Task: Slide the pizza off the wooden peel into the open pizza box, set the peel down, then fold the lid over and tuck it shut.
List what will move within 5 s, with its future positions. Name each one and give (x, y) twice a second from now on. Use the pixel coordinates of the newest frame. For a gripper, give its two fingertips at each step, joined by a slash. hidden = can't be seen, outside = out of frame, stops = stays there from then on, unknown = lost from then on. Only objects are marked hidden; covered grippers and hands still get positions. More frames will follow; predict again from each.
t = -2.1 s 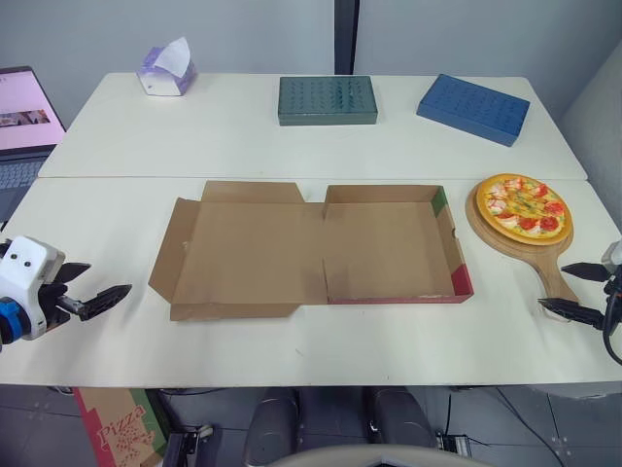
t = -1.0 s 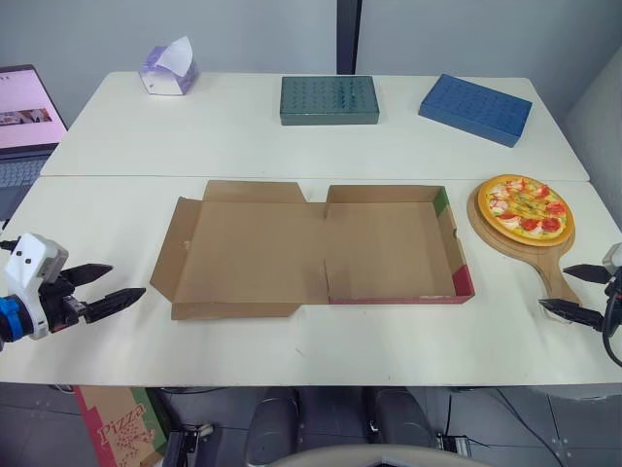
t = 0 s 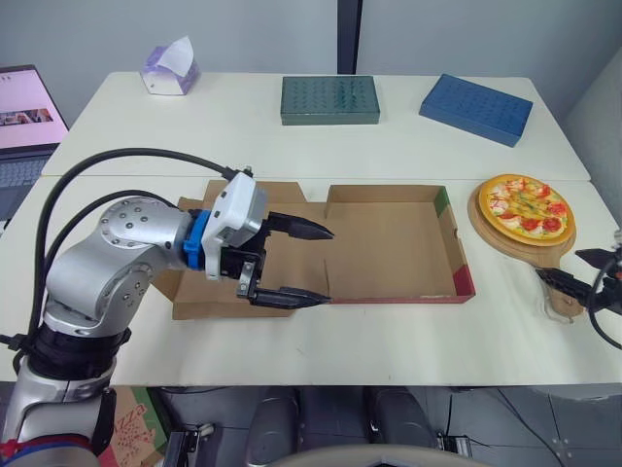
pizza: (526, 209) (526, 209) (512, 201) (512, 192) (503, 157) (447, 167) (419, 201) (386, 234) (385, 242) stops
wooden pizza peel: (527, 233) (527, 233) (515, 225) (516, 215) (511, 180) (464, 185) (454, 194) (464, 169) (523, 154) (526, 188) (523, 213)
left gripper: (335, 235)/(331, 299) (347, 237)/(342, 303) (345, 236)/(342, 301) (328, 219)/(330, 279) (294, 206)/(302, 261) (278, 212)/(287, 264) (278, 215)/(287, 268) (281, 214)/(289, 269) (306, 206)/(314, 264) (345, 196)/(355, 255) (350, 192)/(361, 250)
right gripper: (574, 252)/(535, 270) (544, 265)/(527, 272) (534, 262)/(528, 266) (538, 251)/(533, 255) (551, 213)/(541, 222) (526, 202)/(511, 222) (515, 201)/(505, 224) (529, 176)/(518, 199) (583, 187)/(563, 203) (554, 231)/(544, 236) (539, 249)/(532, 252)

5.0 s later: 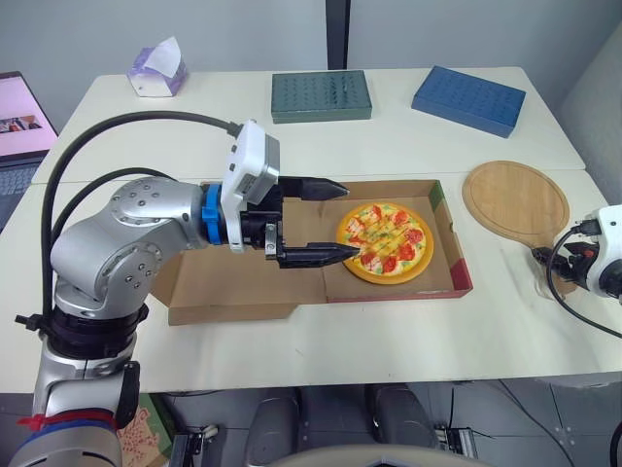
pizza: (385, 242) (381, 242) (393, 244) (393, 244) (397, 247) (407, 245) (406, 241) (402, 238) stops
wooden pizza peel: (523, 213) (516, 211) (531, 217) (531, 217) (537, 218) (546, 222) (540, 220) (534, 218) stops
cardboard pizza box: (307, 248) (305, 248) (316, 245) (316, 245) (321, 248) (328, 242) (322, 230) (316, 221) (323, 227) (324, 229) (317, 223)
left gripper: (350, 192)/(361, 250) (282, 178)/(313, 216) (233, 282)/(229, 296) (201, 300)/(204, 329) (201, 306)/(205, 317) (212, 296)/(214, 303) (207, 275)/(208, 281) (201, 258)/(202, 266) (209, 264)/(209, 279) (221, 261)/(222, 281) (223, 259)/(224, 264)
right gripper: (539, 249)/(532, 252) (557, 201)/(515, 232) (403, 195)/(404, 255) (399, 196)/(401, 254) (402, 197)/(405, 255) (402, 196)/(405, 255) (401, 195)/(402, 253) (400, 195)/(398, 252) (397, 199)/(396, 255) (397, 201)/(397, 258) (401, 202)/(401, 256)

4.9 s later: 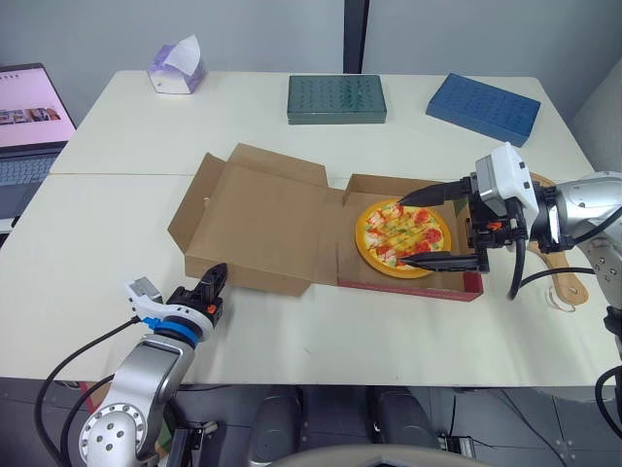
pizza: (402, 238) (390, 238) (378, 238) (363, 245) (345, 261) (327, 277) (317, 282) (314, 281) (313, 281) (313, 280) (319, 276)
wooden pizza peel: (534, 218) (530, 217) (527, 216) (524, 215) stops
cardboard pizza box: (320, 226) (308, 213) (297, 200) (292, 195) (296, 203) (301, 211) (304, 213) (304, 212) (304, 211) (305, 206) (315, 202)
left gripper: (224, 264)/(226, 270) (215, 239)/(216, 244) (206, 214)/(205, 219) (204, 192)/(201, 197) (212, 175)/(209, 179) (220, 157)/(217, 160) (224, 148)/(221, 151) (225, 145)/(222, 148) (225, 142)/(222, 145) (226, 135)/(224, 139) (241, 131)/(240, 136)
right gripper: (398, 202)/(398, 260) (411, 200)/(413, 239) (424, 199)/(428, 219) (427, 211)/(432, 219) (416, 245)/(418, 252) (406, 279)/(405, 285) (403, 243)/(393, 256) (406, 159)/(381, 184) (398, 136)/(375, 150) (390, 142)/(385, 146) (398, 144)/(393, 147)

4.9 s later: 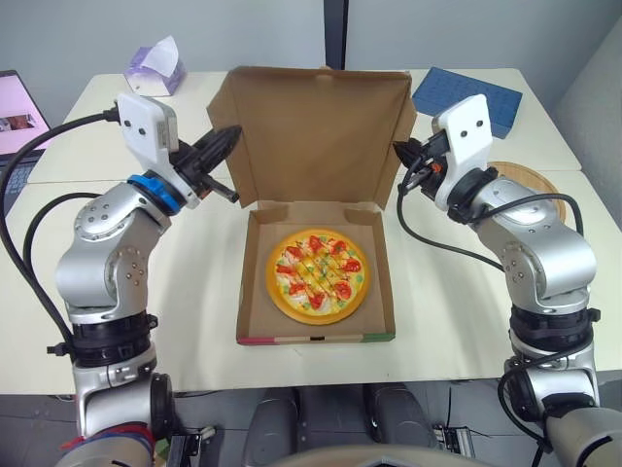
pizza: (318, 275) (324, 280) (330, 285) (329, 272) (341, 272) (343, 274) (344, 275) (345, 275) (346, 275) (345, 275) (349, 270)
cardboard pizza box: (314, 198) (320, 217) (327, 235) (333, 213) (344, 220) (346, 233) (348, 245) (352, 260) (354, 259) (356, 270) (359, 267)
left gripper: (241, 126)/(240, 131) (242, 151)/(241, 156) (242, 175)/(243, 181) (259, 138)/(260, 144) (271, 150)/(272, 156) (269, 169)/(270, 175) (267, 189)/(268, 195) (269, 214)/(271, 220) (271, 214)/(273, 220) (269, 227)/(273, 235) (272, 247)/(295, 270)
right gripper: (398, 141)/(393, 144) (399, 158)/(394, 160) (400, 174)/(396, 176) (412, 161)/(407, 163) (422, 161)/(417, 163) (421, 175)/(417, 178) (420, 188)/(416, 192) (427, 212)/(423, 217) (428, 212)/(424, 217) (434, 232)/(429, 238) (439, 224)/(398, 255)

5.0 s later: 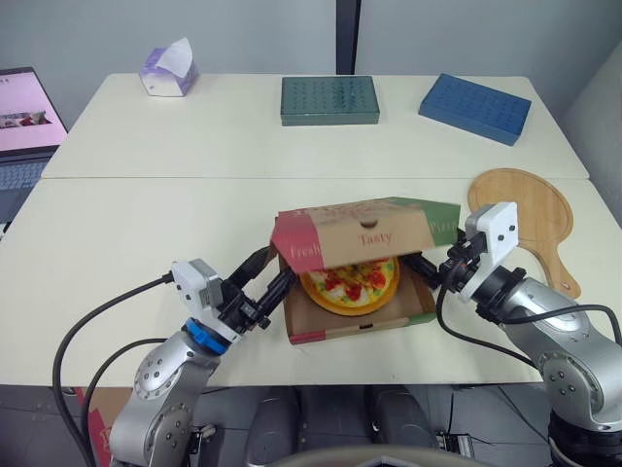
cardboard pizza box: (359, 267) (357, 260) (355, 255) (355, 256) (358, 268) (359, 271) (359, 271) (345, 272) (335, 272) stops
left gripper: (272, 247)/(295, 270) (235, 228)/(259, 251) (224, 201)/(242, 221) (304, 167)/(303, 171) (342, 226)/(339, 230) (339, 271)/(336, 275) (340, 269)/(337, 272) (337, 262)/(334, 266) (333, 259)/(330, 263) (334, 261)/(331, 265) (334, 275)/(331, 279)
right gripper: (439, 224)/(398, 255) (437, 229)/(400, 258) (435, 234)/(402, 262) (441, 246)/(410, 275) (462, 259)/(432, 294) (484, 260)/(456, 293) (462, 284)/(452, 295) (430, 307)/(427, 312) (434, 291)/(427, 309) (419, 261)/(407, 304) (396, 258)/(383, 315)

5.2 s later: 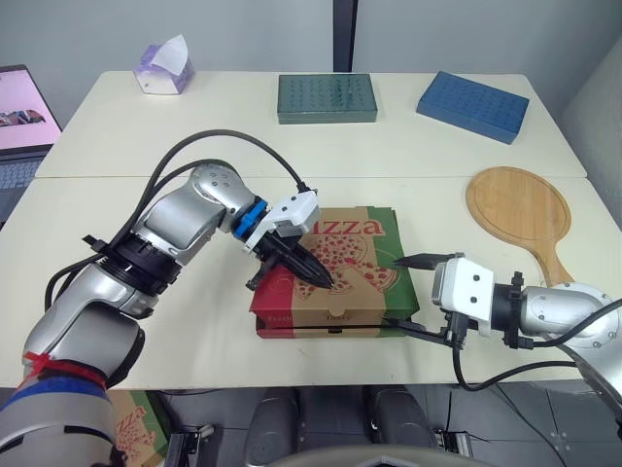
left gripper: (334, 283)/(330, 287) (332, 287)/(328, 291) (327, 293)/(323, 297) (327, 290)/(323, 295) (327, 289)/(323, 293) (326, 289)/(322, 293) (325, 290)/(321, 293) (324, 289)/(320, 293) (323, 288)/(319, 292) (323, 291)/(319, 294) (324, 294)/(320, 298)
right gripper: (393, 262)/(381, 320) (391, 262)/(380, 318) (394, 273)/(383, 327) (411, 284)/(404, 319) (412, 300)/(410, 315) (408, 294)/(407, 319) (400, 275)/(396, 324) (389, 269)/(381, 320) (389, 262)/(378, 312) (387, 259)/(376, 300) (386, 257)/(375, 288)

